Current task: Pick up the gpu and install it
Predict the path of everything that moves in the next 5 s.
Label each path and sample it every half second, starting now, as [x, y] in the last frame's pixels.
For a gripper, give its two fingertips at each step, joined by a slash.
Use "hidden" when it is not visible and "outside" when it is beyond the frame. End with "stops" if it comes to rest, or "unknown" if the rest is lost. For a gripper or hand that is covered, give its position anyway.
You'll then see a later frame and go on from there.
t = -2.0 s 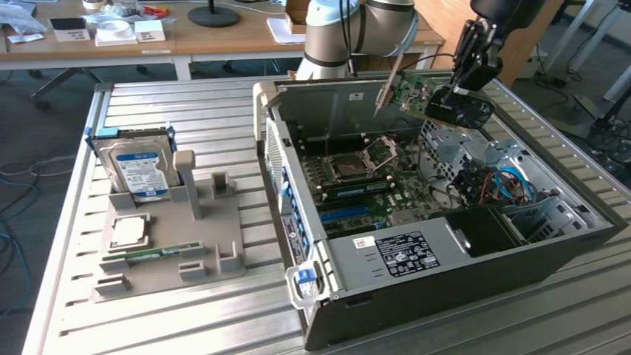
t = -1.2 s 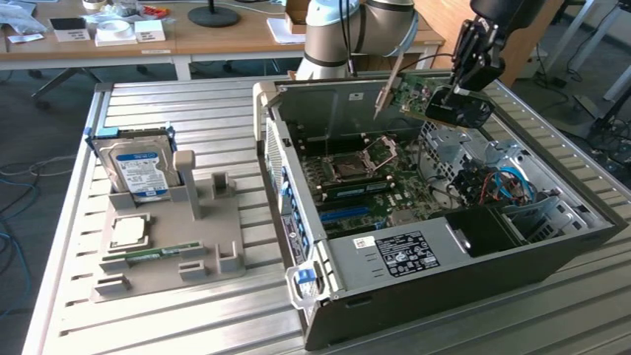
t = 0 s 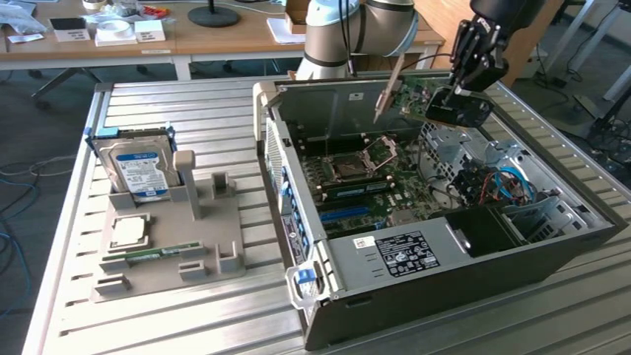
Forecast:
graphics card: [436, 101] [436, 102] [436, 102] [436, 103] [436, 104] [436, 106] [436, 108] [437, 111] [436, 113] [432, 115] [428, 116]
gripper: [448, 97]/[450, 103] [448, 97]/[450, 104] [447, 98]/[451, 104] [447, 98]/[451, 105] [447, 99]/[451, 105] [448, 100]/[452, 107] [448, 101]/[453, 108] [448, 103]/[453, 110] [447, 105]/[453, 112] [446, 106]/[452, 113] [441, 108]/[447, 114]

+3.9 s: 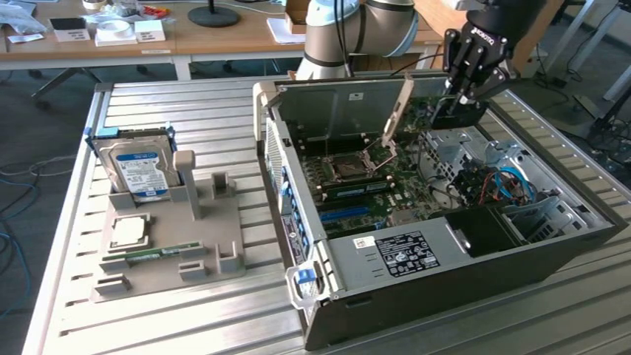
graphics card: [437, 112] [433, 114] [428, 116] [424, 118] [420, 119] [416, 119] stops
gripper: [447, 105]/[453, 111] [446, 106]/[452, 113] [442, 107]/[448, 114] [435, 109]/[441, 116] [430, 110]/[436, 117] [426, 111]/[432, 118] stops

